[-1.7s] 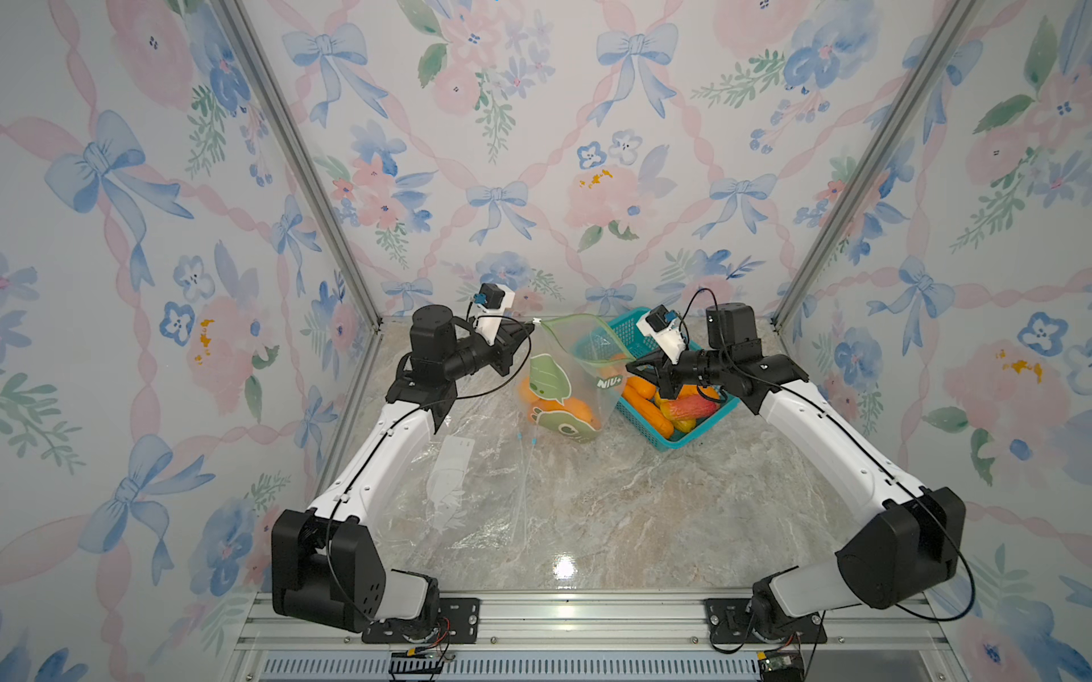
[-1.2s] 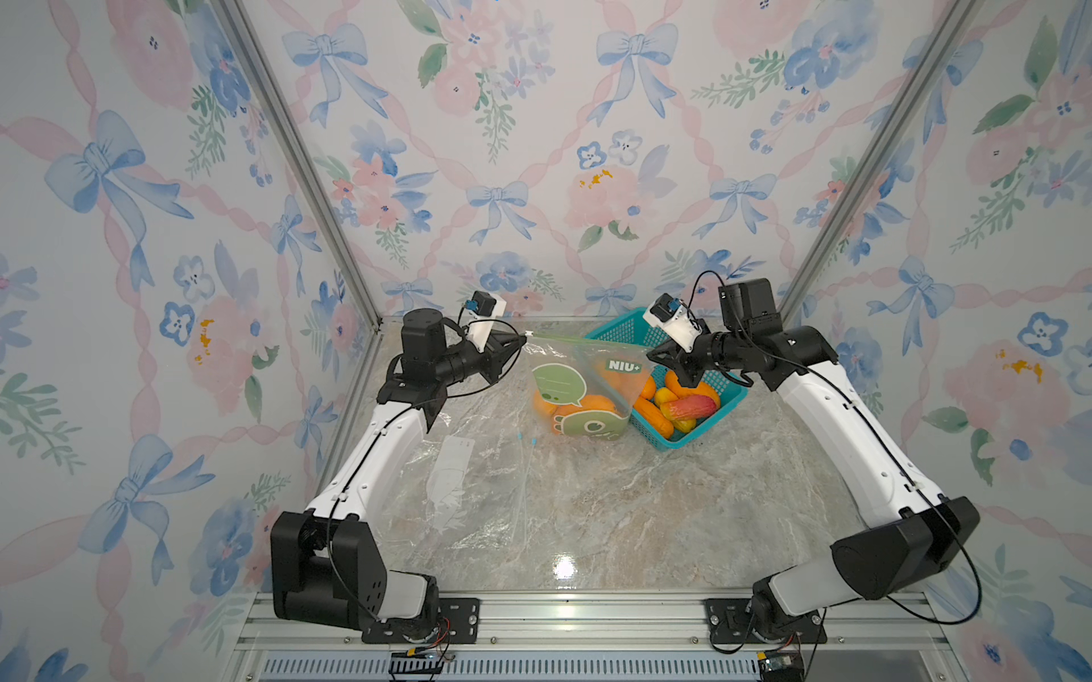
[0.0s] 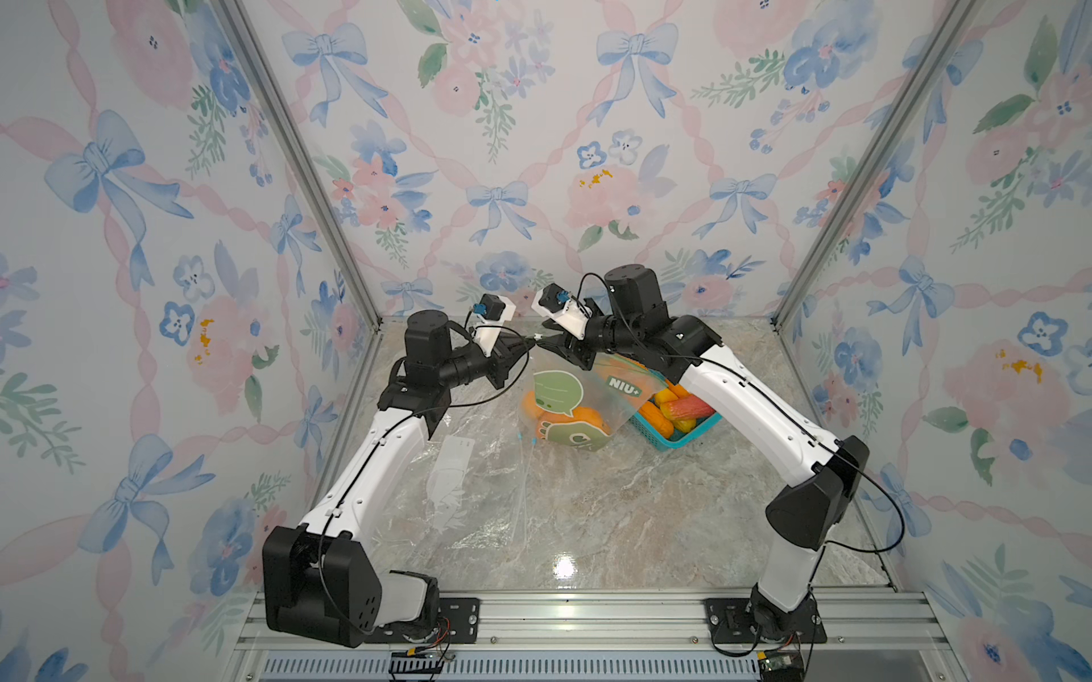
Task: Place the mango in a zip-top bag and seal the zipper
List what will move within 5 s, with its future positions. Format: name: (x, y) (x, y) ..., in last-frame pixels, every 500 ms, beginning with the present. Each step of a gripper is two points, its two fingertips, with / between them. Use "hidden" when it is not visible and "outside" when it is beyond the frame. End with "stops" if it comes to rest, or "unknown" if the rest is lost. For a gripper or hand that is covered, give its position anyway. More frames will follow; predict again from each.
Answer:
green-printed zip-top bag with mangoes: (582, 394) (582, 395) (582, 396) (582, 396) (582, 396) (582, 396) (576, 394) (563, 385) (542, 366) (526, 357) (513, 355)
robot's left gripper: (534, 342)/(534, 343) (534, 342)/(534, 343) (533, 343)/(534, 343) (533, 343)/(534, 343) (533, 343)/(533, 343) (533, 343)/(534, 343) (529, 341)/(529, 341) (509, 331)/(509, 331) (480, 311)/(481, 311) (457, 302)/(458, 302) (451, 307)/(452, 308)
robot's right gripper: (536, 343)/(543, 326) (534, 335)/(537, 327) (532, 345)/(535, 336) (531, 345)/(535, 334) (532, 342)/(534, 335) (532, 339)/(533, 335) (537, 341)/(538, 336) (567, 343)/(569, 339) (598, 330)/(600, 326) (577, 315)/(579, 312) (553, 304)/(555, 302)

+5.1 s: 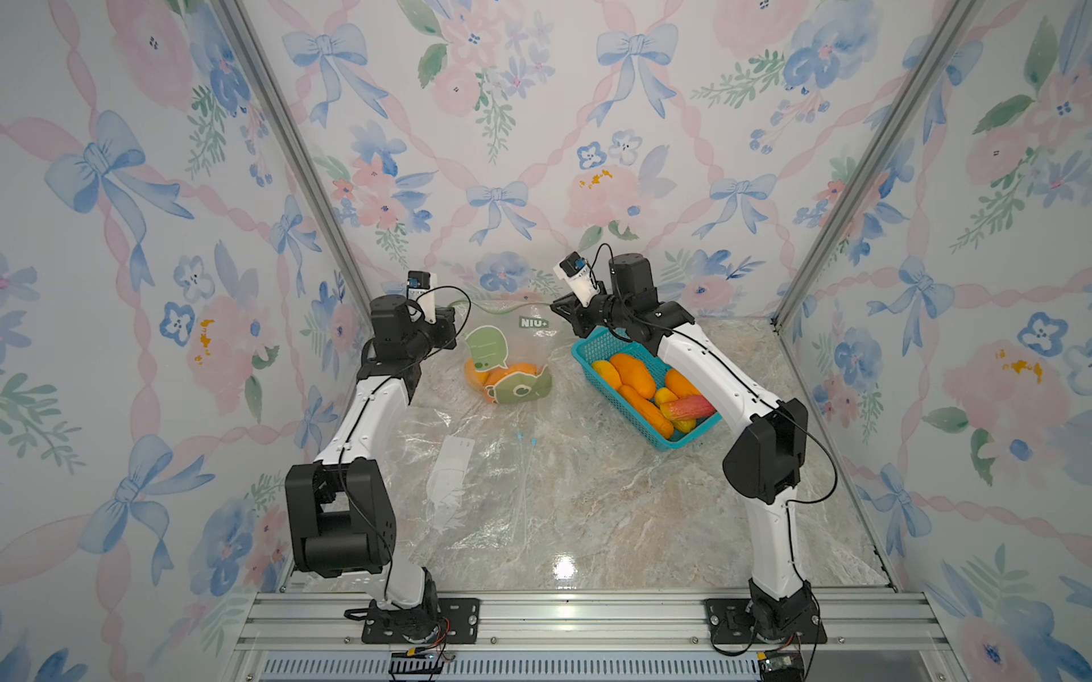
clear zip-top bag with blue zipper: (461, 476) (461, 476) (461, 476) (461, 476) (461, 476) (461, 476) (461, 475) (468, 472) (493, 462) (504, 459) (514, 456)
robot's left gripper: (454, 312)/(454, 312) (456, 327)/(459, 327) (441, 328)/(476, 324) (425, 347)/(462, 337) (471, 417)/(501, 409) (512, 472)/(538, 474) (511, 478)/(527, 480) (524, 473)/(524, 473) (548, 441)/(549, 441) (567, 430)/(568, 430) (569, 431)/(570, 431)
robot's right gripper: (551, 307)/(553, 305) (549, 312)/(553, 309) (539, 316)/(555, 301) (544, 314)/(574, 297) (594, 351)/(634, 346) (620, 366)/(664, 367) (621, 365)/(664, 366) (620, 364)/(664, 365) (615, 388)/(656, 392) (583, 403)/(609, 411) (571, 415)/(591, 422)

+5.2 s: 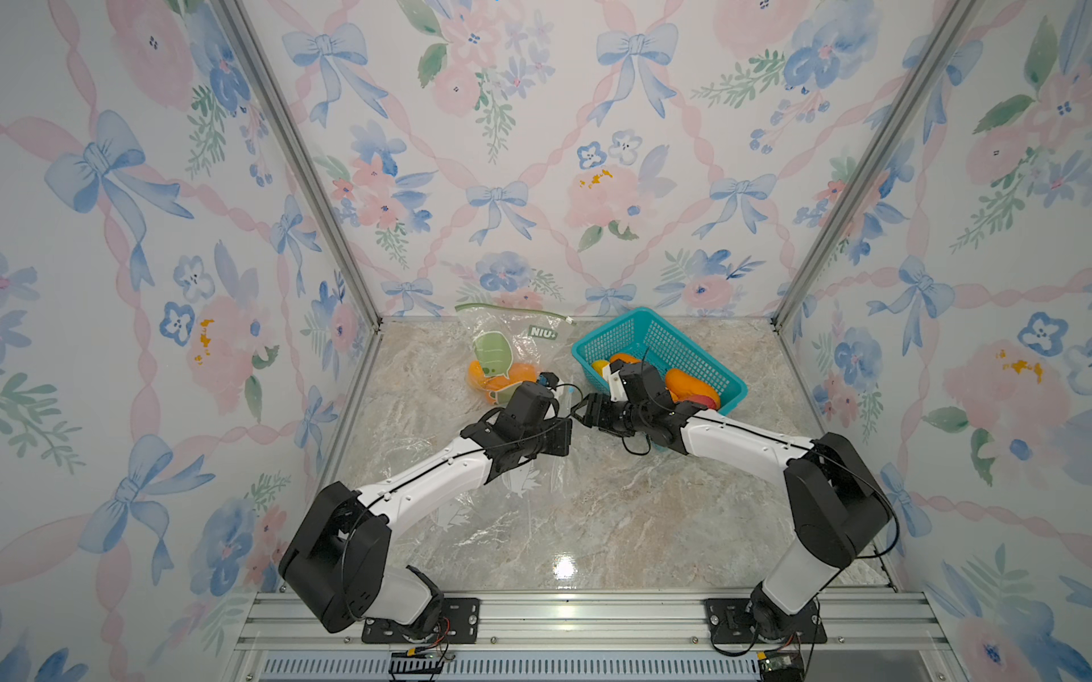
robot's right gripper: (570, 412)/(590, 419) (572, 409)/(591, 415) (567, 412)/(583, 417) (566, 417)/(574, 420) (565, 416)/(566, 417) (564, 417)/(565, 417) (564, 417)/(565, 417) (568, 422)/(569, 422) (594, 411)/(600, 411) (572, 416)/(594, 415) (563, 429)/(589, 427)

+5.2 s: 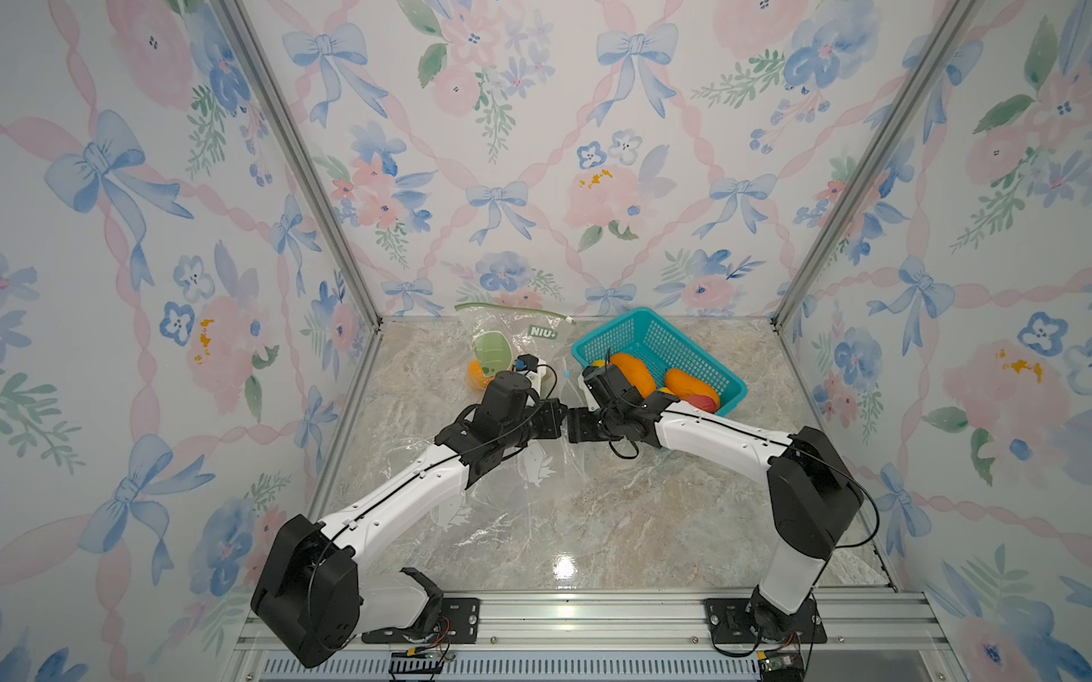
clear zip-top bag with blue zipper: (527, 448) (553, 433) (558, 418) (562, 404) (570, 391) (582, 385) (595, 383) stops
robot's left gripper: (565, 409)/(566, 409) (548, 386)/(549, 386) (565, 379)/(566, 379) (577, 371)/(578, 371) (561, 347)/(562, 347) (566, 357)/(567, 357) (576, 358)/(577, 358) stops
robot's right gripper: (562, 429)/(590, 427) (605, 419)/(633, 418) (589, 412)/(626, 407) (589, 383)/(628, 379) (598, 383)/(640, 374) (589, 394)/(630, 387) (628, 358)/(666, 364) (667, 388)/(703, 405) (661, 398)/(696, 414) (670, 389)/(707, 406) (680, 374)/(714, 393)

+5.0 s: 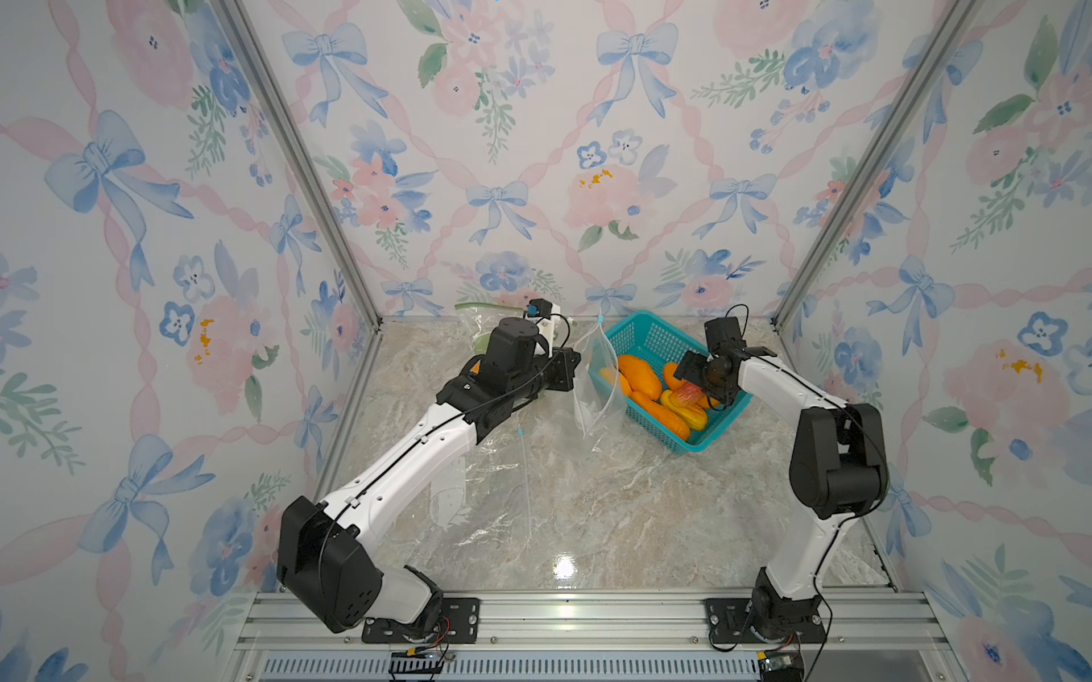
red-yellow mango: (689, 396) (688, 397) (687, 383) (661, 342) (633, 333) (617, 342) (585, 414) stops
robot's right gripper: (680, 374)/(714, 393) (686, 378)/(703, 387) (686, 362)/(702, 370) (651, 310)/(670, 310) (609, 311)/(628, 305) (596, 328)/(614, 321) (590, 334)/(619, 322) (636, 297)/(669, 294) (658, 335)/(693, 335) (635, 371)/(660, 365) (625, 376)/(651, 369)

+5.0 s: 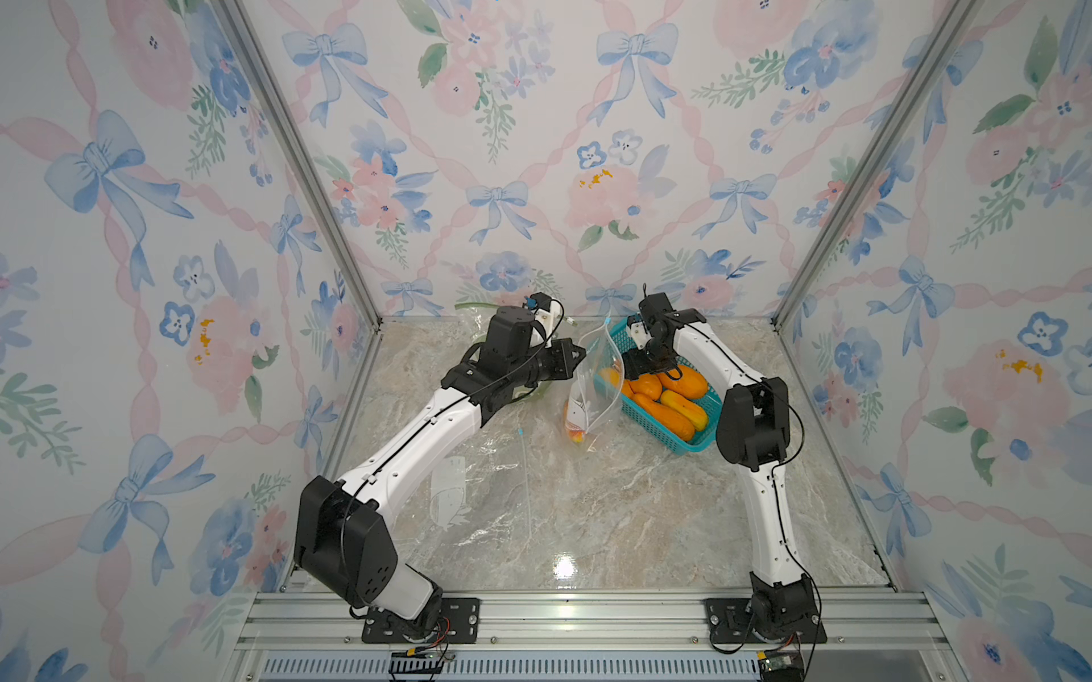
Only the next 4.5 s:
large orange mango: (642, 379) (643, 379) (645, 377) (646, 342) (623, 328) (605, 330) (605, 334) (601, 371) (586, 401) (580, 407)
robot's right gripper: (625, 376)/(651, 369) (622, 378)/(649, 370) (624, 376)/(647, 369) (638, 330)/(668, 326) (598, 326)/(626, 320) (587, 326)/(611, 319) (586, 333)/(611, 326) (583, 337)/(616, 328) (597, 336)/(633, 329) (664, 322)/(706, 328)

